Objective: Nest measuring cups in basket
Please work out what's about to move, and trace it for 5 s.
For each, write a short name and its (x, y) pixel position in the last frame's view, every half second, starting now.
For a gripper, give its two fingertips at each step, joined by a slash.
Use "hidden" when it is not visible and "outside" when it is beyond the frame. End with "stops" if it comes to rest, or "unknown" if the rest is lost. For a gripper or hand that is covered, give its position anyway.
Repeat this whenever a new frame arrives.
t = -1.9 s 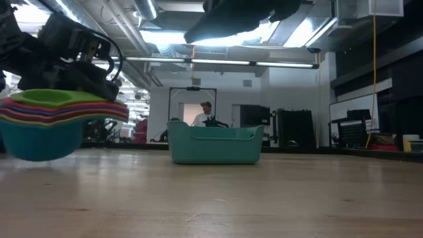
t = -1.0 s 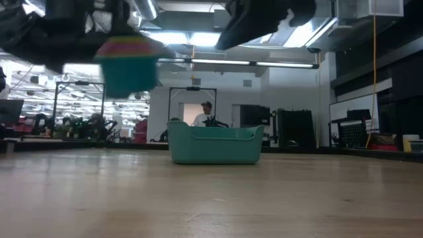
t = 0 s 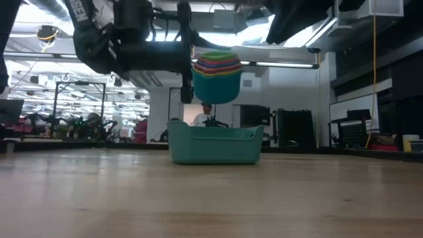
stack of colorful measuring cups: (217, 77) (208, 92) (207, 101) (208, 111) (205, 117) (203, 120) (207, 124) (215, 128) stops
robot's left gripper: (229, 57)/(229, 46) (216, 80)/(216, 72) (219, 86)/(220, 78) (221, 95)/(222, 86) (221, 99)/(222, 90) (221, 101)/(222, 92) (220, 104)/(222, 89) (218, 106)/(220, 92) (218, 106)/(220, 93) (216, 79)/(216, 68) (204, 31)/(203, 22)
robot's right gripper: (275, 45)/(268, 45) (279, 44)/(272, 44) (276, 42)/(269, 42) (276, 41)/(269, 42) (276, 41)/(269, 42) (276, 41)/(269, 42) (276, 41)/(269, 42) (276, 41)/(269, 42) (275, 41)/(269, 42) (275, 41)/(269, 42) (260, 27)/(255, 29)

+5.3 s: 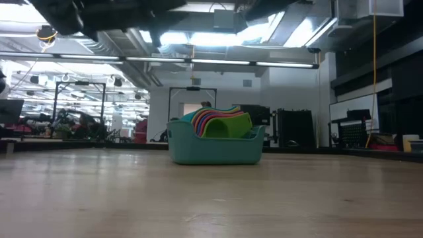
robot's left gripper: (189, 13)/(187, 3) outside (124, 10)/(122, 2) (104, 25)/(101, 18) (99, 33)/(94, 26) (107, 47)/(102, 42) (115, 58)/(111, 53) stops
robot's right gripper: (252, 18)/(248, 21) (244, 8)/(240, 11) (244, 8)/(240, 11) (244, 8)/(241, 12) (243, 6)/(240, 11) (235, 22)/(233, 28) (237, 54)/(235, 57) (237, 54)/(235, 58) (237, 54)/(235, 58) (272, 27)/(267, 33) (315, 29)/(309, 34)

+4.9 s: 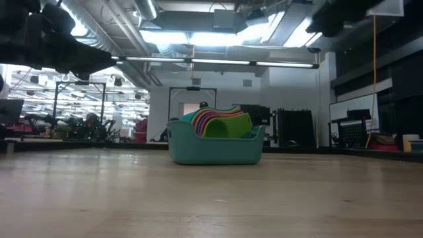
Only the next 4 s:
robot's right gripper: (310, 23)/(304, 29) (337, 36)/(330, 42) (346, 49)/(338, 55) (343, 55)/(335, 60) (340, 57)/(333, 61) stops

